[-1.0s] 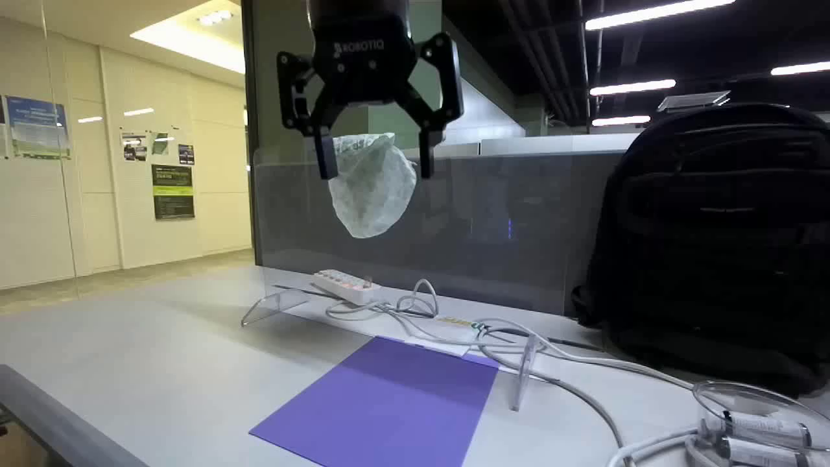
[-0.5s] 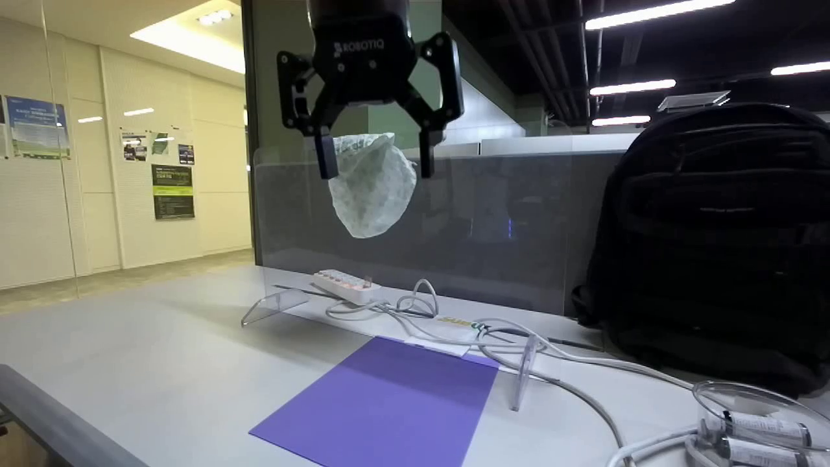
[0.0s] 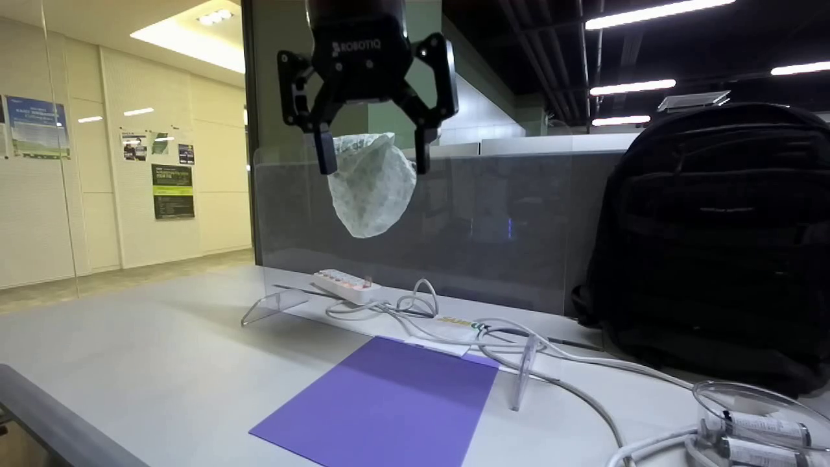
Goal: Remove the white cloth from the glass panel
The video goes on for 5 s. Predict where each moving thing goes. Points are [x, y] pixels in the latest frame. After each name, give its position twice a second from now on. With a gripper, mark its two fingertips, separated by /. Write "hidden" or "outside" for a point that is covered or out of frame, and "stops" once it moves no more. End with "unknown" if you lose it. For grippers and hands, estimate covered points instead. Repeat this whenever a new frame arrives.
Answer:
gripper: [420, 172]/[333, 173] [394, 140]/[331, 143] [391, 139]/[337, 143] [392, 138]/[338, 143] [387, 129]/[340, 135] [377, 136]/[333, 140] [374, 138]/[332, 141] [386, 141]/[352, 143] [382, 147]/[369, 148] [381, 147]/[375, 147] [396, 142]/[368, 143]

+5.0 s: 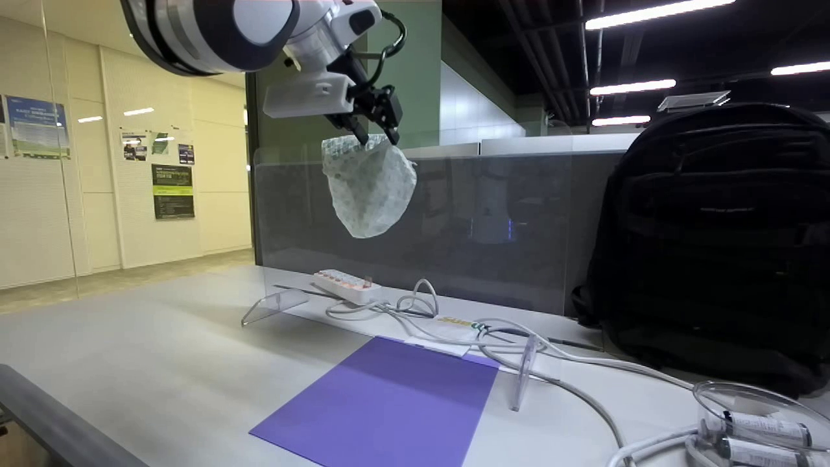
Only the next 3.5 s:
white patterned cloth: [370, 182] [370, 182] [370, 182] [370, 182] [370, 181] [374, 178] [380, 207] [371, 346]
gripper: [396, 142]/[368, 143] [404, 134]/[363, 136] [406, 143]/[368, 145] [394, 149]/[376, 149] [377, 152]/[376, 152] [364, 196]/[363, 196] [362, 268]/[361, 268] [345, 292]/[339, 292]

